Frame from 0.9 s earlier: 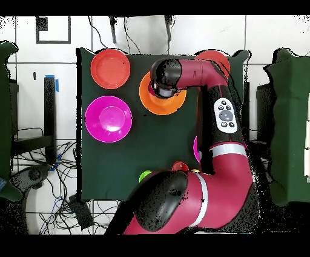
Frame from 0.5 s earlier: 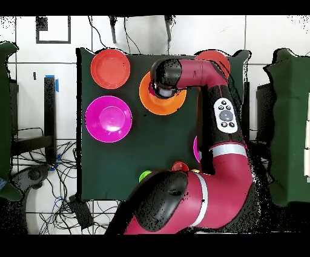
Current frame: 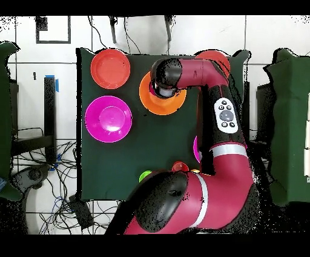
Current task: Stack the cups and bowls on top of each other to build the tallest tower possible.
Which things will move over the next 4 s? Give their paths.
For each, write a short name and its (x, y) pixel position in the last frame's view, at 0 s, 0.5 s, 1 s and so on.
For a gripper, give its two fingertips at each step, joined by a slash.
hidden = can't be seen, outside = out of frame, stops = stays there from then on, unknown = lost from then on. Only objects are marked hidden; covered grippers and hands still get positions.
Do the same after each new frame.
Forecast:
small pink cup: (157, 88) (158, 88) (156, 89) (155, 92) (153, 93) hidden hidden hidden (175, 88)
gripper: (166, 89)/(166, 89) (166, 88)/(166, 88) (165, 91)/(165, 91) (164, 94)/(164, 94) (161, 96)/(161, 96) (159, 96)/(159, 96) (158, 97)/(158, 97) (161, 104)/(161, 104) (178, 94)/(178, 94)

